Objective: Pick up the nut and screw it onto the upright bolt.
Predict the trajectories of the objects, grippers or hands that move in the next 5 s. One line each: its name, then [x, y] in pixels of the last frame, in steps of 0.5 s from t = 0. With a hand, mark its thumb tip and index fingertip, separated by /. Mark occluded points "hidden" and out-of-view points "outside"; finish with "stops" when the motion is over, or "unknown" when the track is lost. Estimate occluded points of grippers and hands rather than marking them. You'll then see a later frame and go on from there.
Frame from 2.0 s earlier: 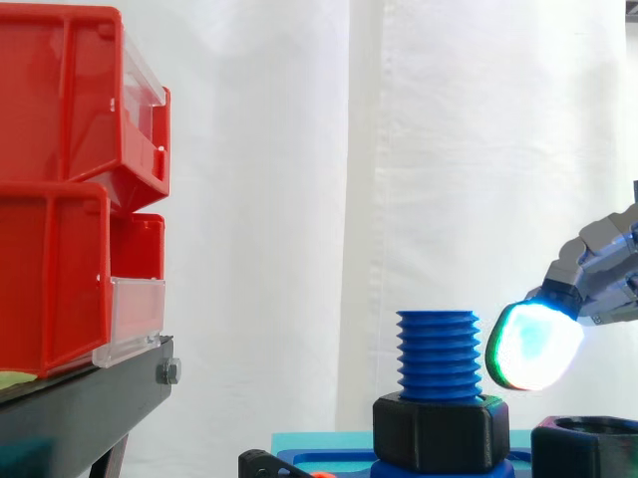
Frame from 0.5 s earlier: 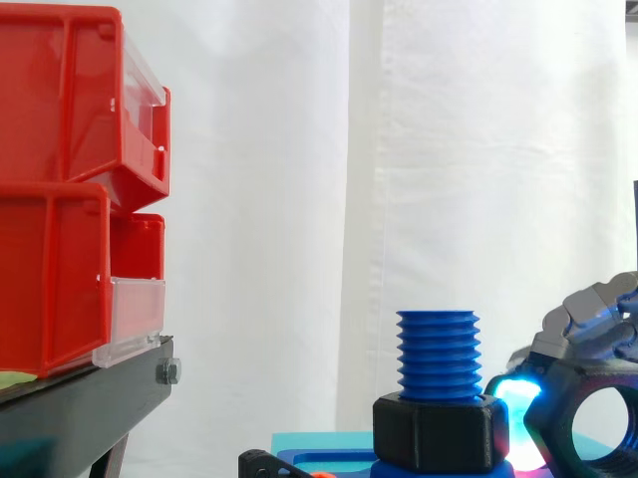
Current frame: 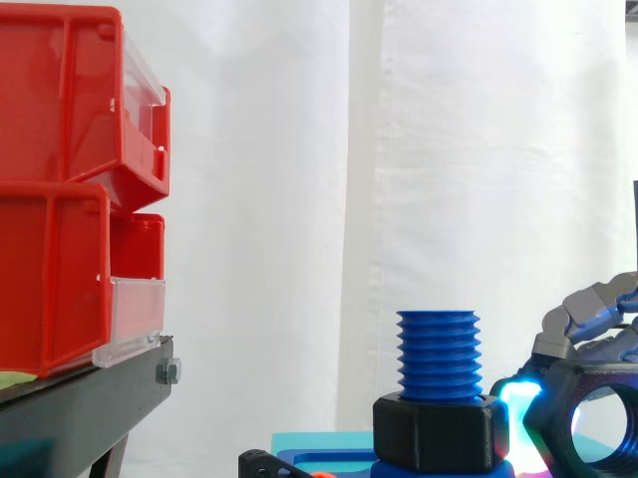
black hex nut: [595, 424] [601, 425] [602, 426] [603, 426] [603, 426] [603, 426] [602, 425] [601, 424] [607, 424] [617, 423] [621, 422]
five-fingered robot hand: [636, 413]/[525, 468] [636, 383]/[513, 424] [626, 354]/[517, 421] [614, 324]/[520, 417] [602, 325]/[513, 405] [593, 327]/[506, 394] [591, 331]/[503, 390] [590, 333]/[501, 385] [598, 333]/[498, 374] [611, 333]/[501, 365] [617, 334]/[500, 361]

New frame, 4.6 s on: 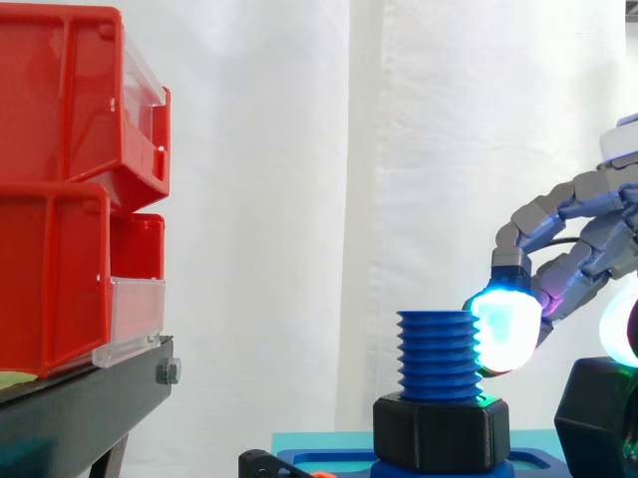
black hex nut: [619, 422] [621, 422] [624, 421] [631, 420] [634, 420] [636, 422] [636, 455] [636, 462] stops
five-fingered robot hand: [614, 334]/[501, 363] [618, 334]/[500, 361] [622, 334]/[498, 358] [630, 332]/[496, 350] [634, 334]/[497, 349] [636, 334]/[504, 356] [636, 342]/[511, 367] [636, 348]/[516, 374] [636, 368]/[537, 399] [636, 393]/[563, 423] [636, 398]/[571, 428]

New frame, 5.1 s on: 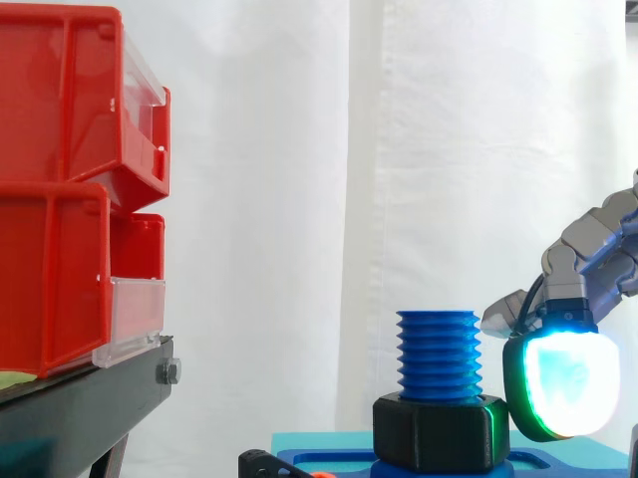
five-fingered robot hand: [636, 398]/[571, 428] [636, 401]/[573, 430] [636, 412]/[579, 442] [636, 430]/[589, 463] [636, 420]/[582, 451] [636, 422]/[584, 455] [636, 418]/[584, 450] [636, 419]/[582, 448] [636, 421]/[587, 453] [636, 423]/[591, 458] [636, 423]/[595, 459]

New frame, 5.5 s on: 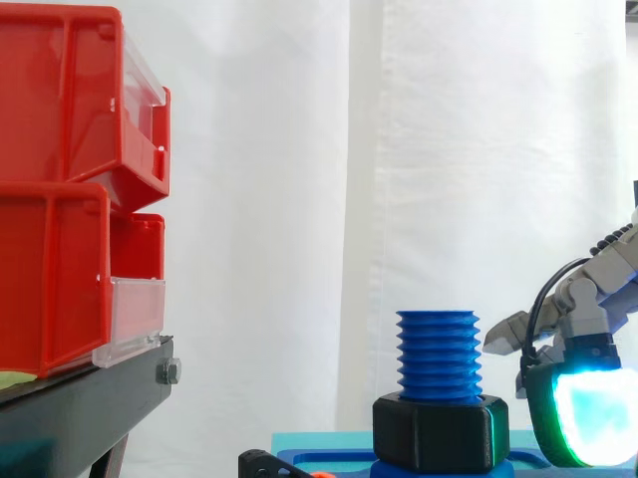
black hex nut: [636, 453] [636, 418] [630, 309] [569, 172] [502, 139] [472, 164] [475, 197] [477, 231] [473, 244] [464, 245] [460, 248]
five-fingered robot hand: [636, 413]/[605, 454] [636, 378]/[608, 419] [636, 266]/[563, 311] [602, 124]/[482, 186] [534, 90]/[431, 159] [492, 116]/[412, 183] [494, 149]/[408, 213] [497, 182]/[403, 244] [494, 195]/[395, 256] [489, 195]/[383, 257] [487, 199]/[377, 261]

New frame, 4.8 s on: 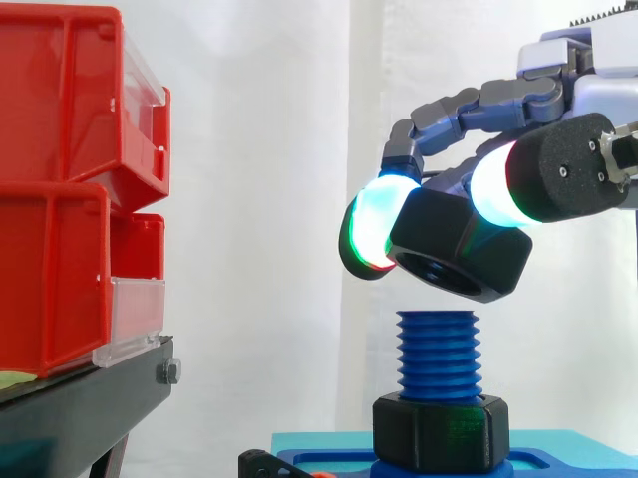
black hex nut: [460, 245] [462, 253] [469, 264] [465, 263] [462, 263] [461, 267] [460, 274] [455, 274] [452, 275] stops
five-fingered robot hand: [485, 195]/[376, 258] [488, 204]/[380, 266] [499, 216]/[383, 277] [495, 216]/[381, 275] [491, 217]/[379, 274] [487, 226]/[379, 275] [484, 240]/[379, 279] [474, 238]/[374, 282] [467, 236]/[371, 285] stops

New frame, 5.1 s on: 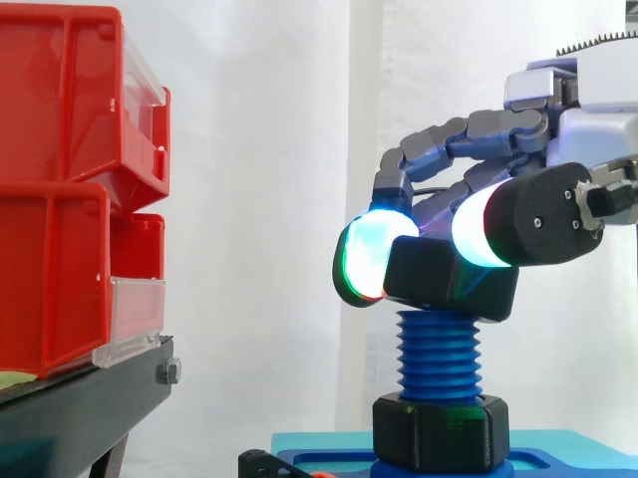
black hex nut: [451, 279] [445, 291] [443, 296] [442, 301] [442, 303] [445, 314] stops
five-fingered robot hand: [468, 236]/[370, 288] [456, 249]/[363, 307] [452, 253]/[361, 317] [446, 259]/[360, 335] [447, 262]/[361, 339] [455, 273]/[368, 351] [457, 274]/[357, 354] [459, 271]/[339, 353] [452, 204]/[319, 335] [439, 94]/[302, 305] [433, 49]/[292, 280]

